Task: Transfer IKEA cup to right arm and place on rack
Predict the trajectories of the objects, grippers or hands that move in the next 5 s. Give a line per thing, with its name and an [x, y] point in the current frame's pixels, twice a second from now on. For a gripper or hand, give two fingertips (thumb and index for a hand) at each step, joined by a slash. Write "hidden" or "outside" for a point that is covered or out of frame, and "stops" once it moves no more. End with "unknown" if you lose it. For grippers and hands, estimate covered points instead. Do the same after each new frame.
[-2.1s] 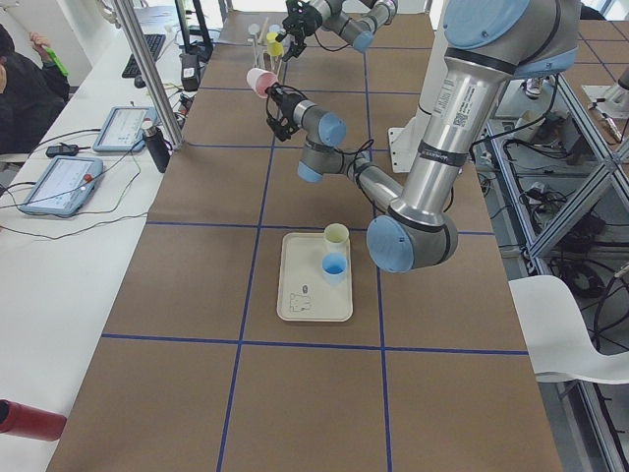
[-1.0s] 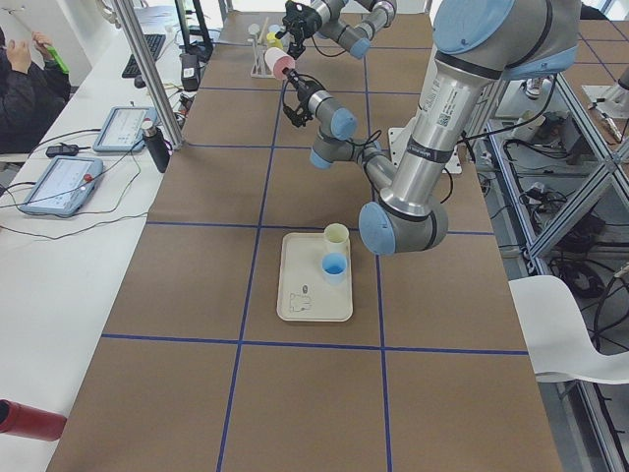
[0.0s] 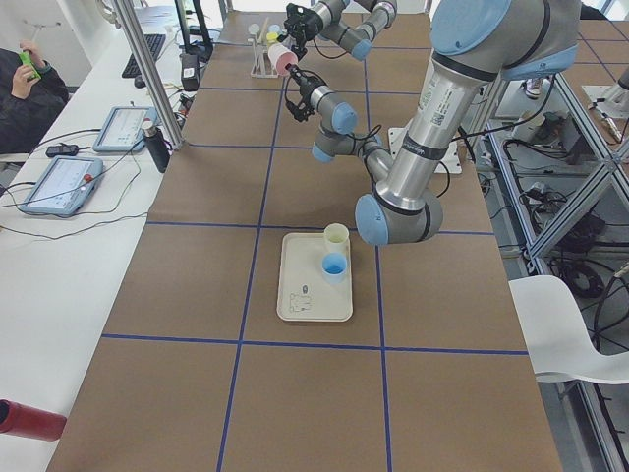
pink cup: [282, 59] [285, 58] [288, 57] [290, 56] [291, 56] [288, 54] [282, 49] [258, 43] [243, 36] [245, 29] [248, 23]
hand on the left: [25, 67]/[33, 69] [19, 76]/[29, 79] [27, 85]/[37, 88] [41, 94]/[52, 95] [43, 95]/[53, 96] [39, 93]/[49, 94] [28, 88]/[38, 88] [19, 87]/[29, 86] [15, 87]/[25, 86] [23, 92]/[33, 91] [30, 96]/[40, 96]
robot's left gripper: [288, 67]/[288, 67] [291, 64]/[290, 64] [295, 63]/[294, 63] [295, 63]/[295, 62] [296, 62]/[296, 61] [299, 67]/[292, 58] [302, 74]/[292, 57] [302, 84]/[295, 64] [301, 92]/[298, 71] [301, 99]/[297, 77] [301, 101]/[297, 79]
robot's right gripper: [278, 42]/[284, 63] [278, 43]/[284, 64] [278, 43]/[284, 64] [278, 43]/[284, 64] [278, 45]/[283, 63] [277, 48]/[281, 63] [270, 40]/[274, 55] [247, 35]/[250, 46] [230, 28]/[234, 30] [231, 20]/[233, 14] [234, 18]/[235, 12]

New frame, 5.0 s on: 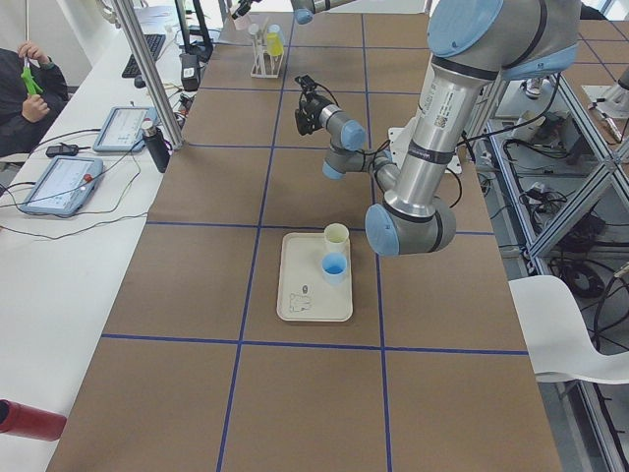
pink cup: [248, 23] [251, 25] [255, 26] [258, 28] [260, 28] [260, 29] [259, 29] [259, 28] [258, 27] stops
hand on the left: [30, 96]/[40, 96] [27, 92]/[37, 92] [24, 87]/[34, 88] [18, 80]/[28, 81] [8, 70]/[17, 71] [12, 72]/[21, 74] [21, 80]/[30, 82] [27, 81]/[35, 83] [29, 82]/[38, 83] [26, 82]/[35, 82] [24, 82]/[33, 82]
robot's left gripper: [301, 101]/[297, 79] [301, 103]/[298, 80] [302, 106]/[298, 84] [303, 107]/[299, 85] [303, 108]/[299, 86] [303, 108]/[299, 86] [305, 108]/[301, 86] [308, 111]/[304, 90] [310, 118]/[306, 96] [311, 125]/[307, 103] [312, 126]/[308, 105]
robot's right gripper: [234, 18]/[235, 12] [240, 21]/[240, 13] [245, 24]/[245, 16] [249, 27]/[248, 19] [248, 30]/[247, 22] [247, 29]/[246, 22] [246, 28]/[245, 20] [241, 20]/[241, 11] [239, 16]/[240, 7] [243, 22]/[244, 13] [247, 25]/[249, 16]

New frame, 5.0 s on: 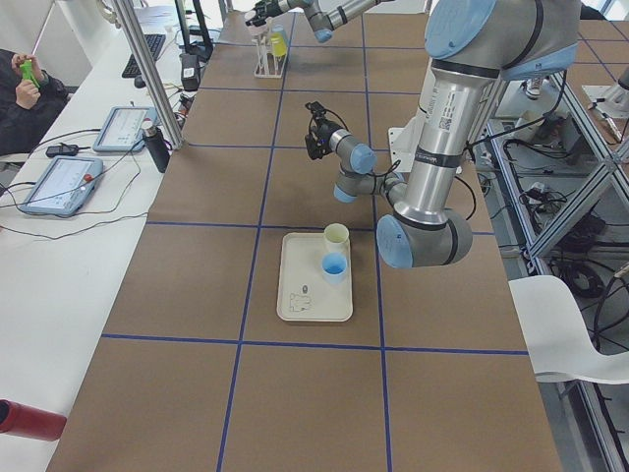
pink cup: [257, 23] [257, 26] [257, 30] [257, 31] [257, 32] [257, 34] [257, 37] [256, 40] stops
robot's left gripper: [312, 126]/[308, 105] [312, 126]/[308, 105] [312, 126]/[308, 105] [313, 127]/[309, 106] [313, 125]/[309, 104] [313, 124]/[309, 103] [313, 124]/[309, 103] [314, 124]/[309, 103] [316, 118]/[312, 96] [310, 124]/[308, 99] [302, 151]/[303, 122]
robot's right gripper: [247, 24]/[248, 15] [249, 28]/[250, 19] [249, 32]/[250, 23] [250, 35]/[251, 26] [251, 35]/[252, 26] [252, 34]/[252, 24] [251, 33]/[252, 23] [252, 31]/[253, 18] [247, 15]/[248, 5] outside outside

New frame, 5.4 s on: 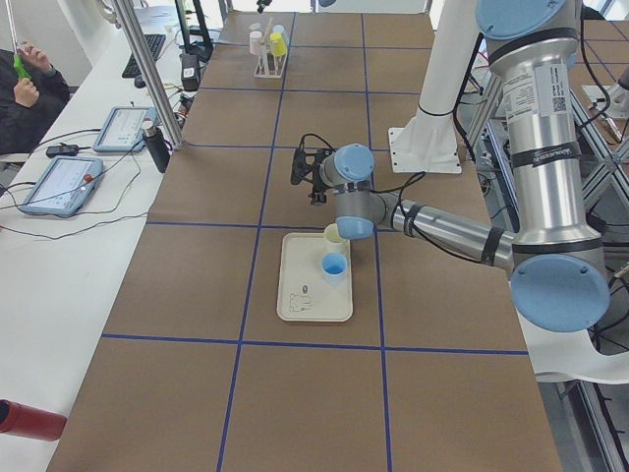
blue cup: [334, 268] [334, 268] [334, 268] [334, 268] [334, 268] [326, 267] [310, 265] [293, 262] hidden hidden hidden
robot's left gripper: [311, 195]/[315, 166] [329, 248]/[335, 219] [332, 278]/[339, 251] [326, 285]/[333, 260] [325, 285]/[331, 263] [328, 280]/[332, 267] [327, 277]/[327, 276] [293, 273]/[293, 272] [254, 207]/[254, 207] [254, 144]/[254, 143] [267, 102]/[267, 101]
robot's right gripper: [259, 13]/[258, 6] [262, 19]/[261, 14] [261, 19]/[261, 15] [261, 20]/[261, 15] [261, 20]/[261, 16] [260, 20]/[260, 15] [259, 19]/[259, 15] [259, 18]/[259, 14] [259, 19]/[259, 16] [258, 20]/[260, 19] [255, 21]/[259, 28]

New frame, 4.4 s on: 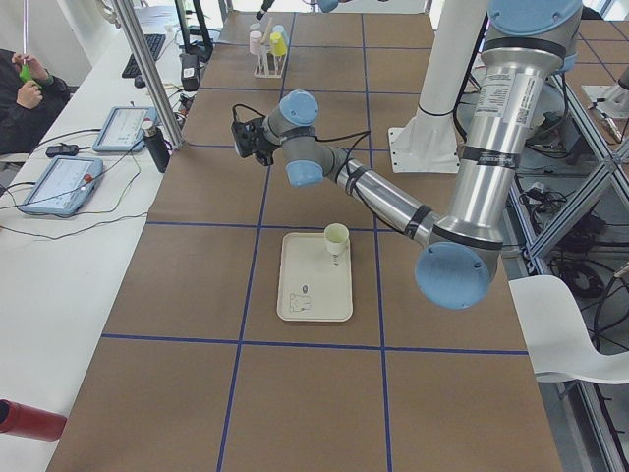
blue cup: hidden hidden [263, 70] [266, 64] [268, 55] [270, 54] stops
hand on the right: [21, 63]/[13, 58] [21, 62]/[13, 56] [21, 60]/[13, 55] [19, 58]/[12, 49] [17, 55]/[10, 43] [19, 56]/[13, 47] [22, 57]/[16, 50] [24, 58]/[18, 54] stops
robot's left gripper: [251, 153]/[251, 153] [266, 108]/[266, 108] [270, 84]/[270, 84] [272, 74]/[272, 73] [275, 65]/[275, 65] [278, 59]/[277, 58] stops
robot's right gripper: [258, 20]/[260, 18] [255, 21]/[259, 26] [259, 25]/[264, 38] [269, 33]/[274, 52] [271, 33]/[276, 55] [269, 29]/[276, 53] [270, 31]/[276, 56] stops

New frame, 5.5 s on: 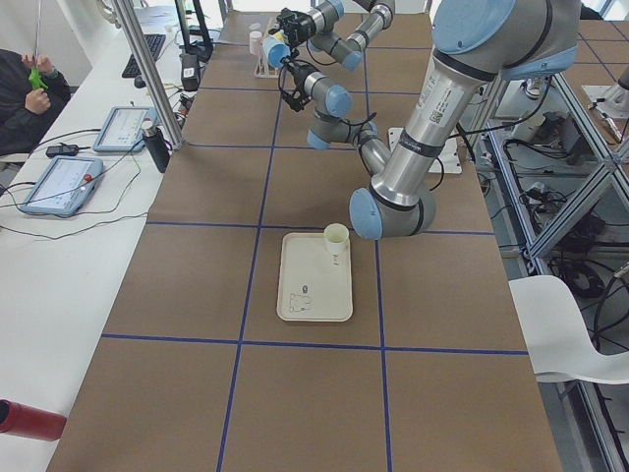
blue cup: [276, 52] [277, 51] [278, 50] [279, 48] [273, 50] [267, 51] [265, 48] [265, 40] [265, 32] stops
hand on the left: [33, 90]/[43, 90] [33, 90]/[43, 90] [33, 90]/[43, 89] [33, 90]/[43, 89] [36, 91]/[45, 89] [38, 92]/[47, 90] [39, 93]/[48, 91] [39, 93]/[48, 91] [38, 93]/[48, 92] [29, 88]/[39, 87] [22, 77]/[30, 77]
robot's left gripper: [283, 61]/[283, 61] [286, 61]/[285, 60] [287, 60]/[287, 60] [289, 62]/[285, 56] [296, 69]/[285, 49] [298, 69]/[289, 44] [296, 87]/[289, 60] [294, 120]/[291, 93] [291, 146]/[290, 120] [287, 164]/[288, 138] [289, 172]/[289, 146]
robot's right gripper: [270, 35]/[275, 59] [270, 35]/[274, 60] [269, 37]/[274, 59] [267, 38]/[271, 56] [260, 30]/[263, 48] [253, 42]/[256, 53] [258, 42]/[261, 45] [261, 39]/[263, 36] [260, 33]/[261, 25] [259, 29]/[260, 21] [259, 29]/[261, 20]

